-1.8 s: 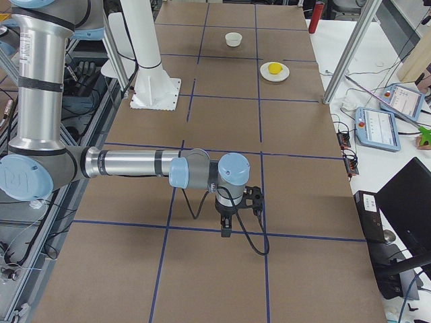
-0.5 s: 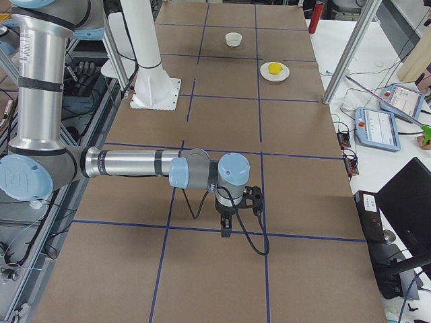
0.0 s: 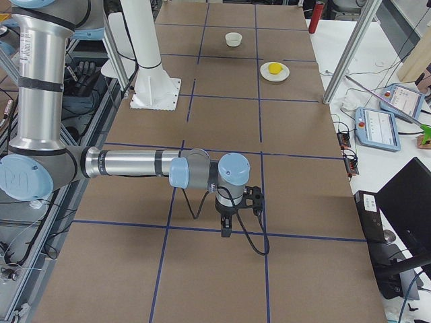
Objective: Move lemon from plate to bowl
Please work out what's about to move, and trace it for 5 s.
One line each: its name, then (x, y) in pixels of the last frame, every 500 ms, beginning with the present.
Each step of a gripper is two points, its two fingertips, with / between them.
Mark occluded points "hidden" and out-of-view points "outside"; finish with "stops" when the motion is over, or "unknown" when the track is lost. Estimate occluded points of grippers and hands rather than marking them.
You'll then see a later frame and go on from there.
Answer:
yellow lemon: (275, 68) (275, 68) (275, 68) (275, 68) (275, 68) (275, 68) (275, 68) (274, 62) (270, 49) (255, 39) (241, 32)
robot's left gripper: outside/(247, 4) (261, 26)/(258, 30) (269, 40)/(266, 44) (275, 54)/(273, 61) (280, 62)/(278, 69) (277, 67)/(275, 74) (276, 68)/(273, 75) (277, 67)/(275, 72) (270, 51)/(269, 54) (253, 39)/(252, 43) (238, 32)/(236, 36)

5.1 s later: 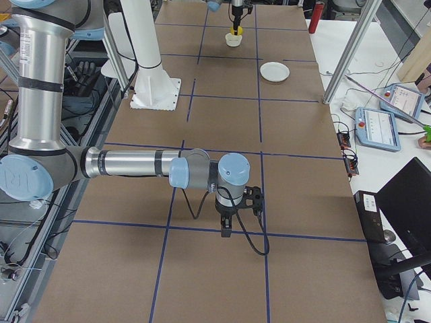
robot's left gripper: (237, 33)/(235, 37) (236, 36)/(234, 40) (236, 37)/(234, 41) (236, 35)/(234, 40) (236, 26)/(233, 31) (242, 2)/(239, 9) outside stops

